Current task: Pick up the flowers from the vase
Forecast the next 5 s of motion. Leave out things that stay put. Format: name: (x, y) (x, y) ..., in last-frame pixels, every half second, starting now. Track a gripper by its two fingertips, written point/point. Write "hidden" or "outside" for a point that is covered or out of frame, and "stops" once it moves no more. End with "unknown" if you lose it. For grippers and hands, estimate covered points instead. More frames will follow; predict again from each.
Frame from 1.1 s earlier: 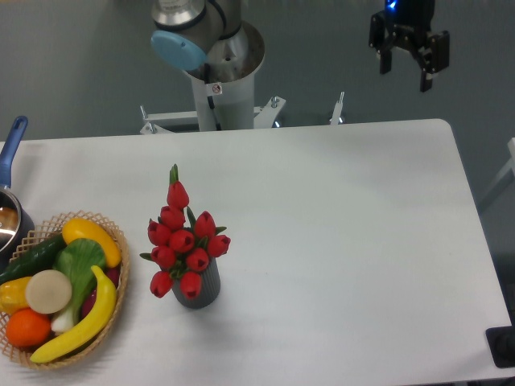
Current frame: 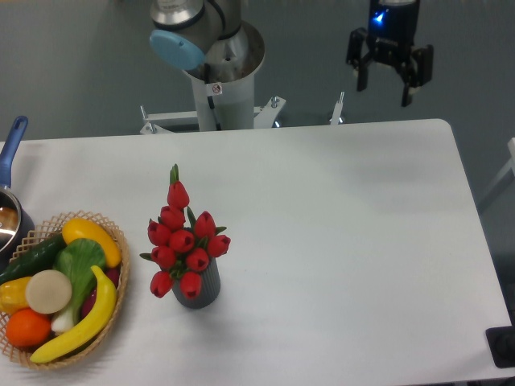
gripper: (405, 103)/(364, 89) (364, 128)/(318, 115) (322, 150)/(276, 131) (271, 178)/(231, 152) (243, 196)/(207, 165) (235, 222)/(202, 189) (234, 230)/(200, 196) (234, 246)/(199, 210) (220, 255)/(187, 217) (212, 259)/(181, 221) (203, 265)/(173, 225)

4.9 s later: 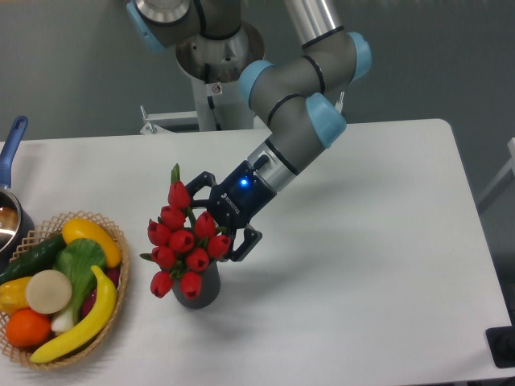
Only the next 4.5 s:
red tulip bouquet: (185, 239) (183, 240) (177, 242) (174, 240) (170, 230) (168, 214) (170, 196) (167, 176) (181, 163) (234, 157)
gripper: (206, 264)/(176, 225) (198, 267)/(173, 232) (190, 263)/(174, 241) (189, 260)/(174, 239) (183, 251)/(169, 232) (178, 236)/(162, 215) (184, 227)/(165, 205) (180, 206)/(160, 184) (189, 196)/(166, 173) (252, 191)/(225, 170)

